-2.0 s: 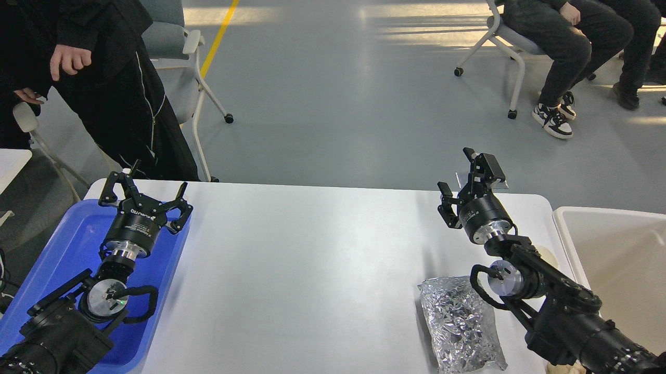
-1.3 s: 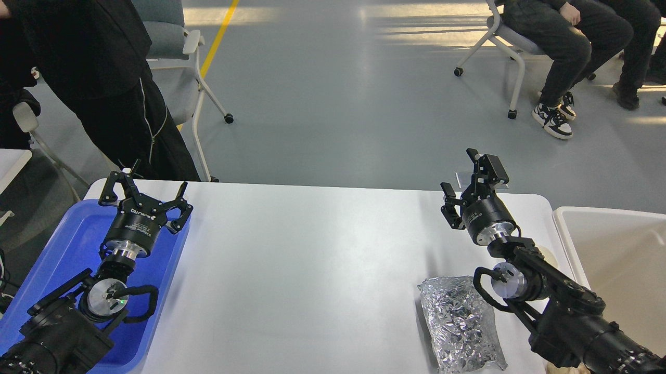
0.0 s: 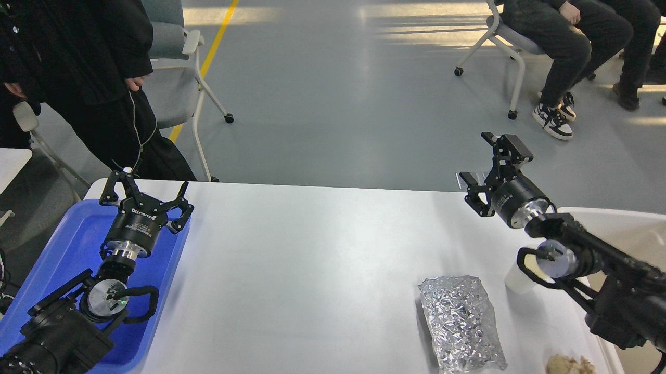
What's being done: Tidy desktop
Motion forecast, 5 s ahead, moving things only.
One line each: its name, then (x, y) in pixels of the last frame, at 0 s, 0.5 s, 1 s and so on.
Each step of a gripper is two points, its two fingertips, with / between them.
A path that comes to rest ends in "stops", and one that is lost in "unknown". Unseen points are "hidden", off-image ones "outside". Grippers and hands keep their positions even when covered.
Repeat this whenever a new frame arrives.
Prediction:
white paper cup: (531, 268) (531, 268) (531, 268) (531, 268) (531, 268) (531, 268) (531, 268) (531, 268) (531, 269) (531, 262) (543, 239)
robot's right gripper: (493, 129)/(472, 165) (500, 127)/(497, 167) (509, 145)/(529, 175) (542, 168)/(574, 190) (560, 211)/(602, 218) (562, 232)/(605, 236) (542, 249)/(583, 255) (543, 251)/(579, 259) (545, 254)/(547, 255) (543, 247)/(543, 247) (557, 222)/(557, 222)

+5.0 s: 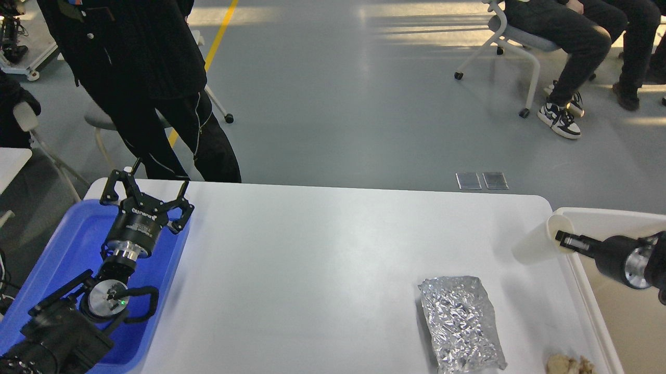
white paper cup: (543, 239) (578, 204) (613, 184) (639, 175) (650, 204) (652, 211) (650, 234) (650, 265) (652, 283) (655, 294) hidden
robot's right gripper: (557, 222)/(557, 222) (591, 182)/(591, 182) (620, 160)/(620, 160) (662, 150)/(662, 150) outside outside outside outside outside outside outside

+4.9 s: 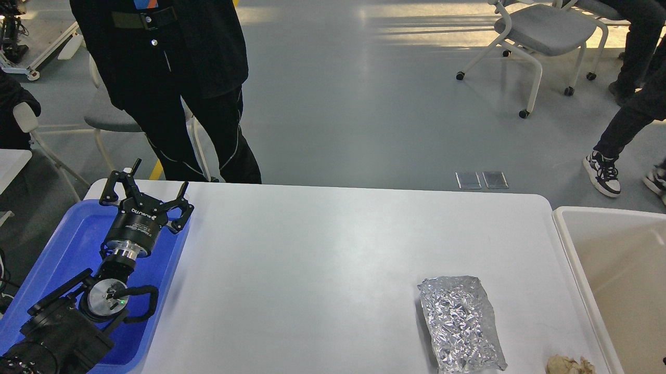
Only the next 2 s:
robot's right gripper: outside outside outside/(656, 242) (612, 158)/(580, 192) (566, 148)/(528, 175)

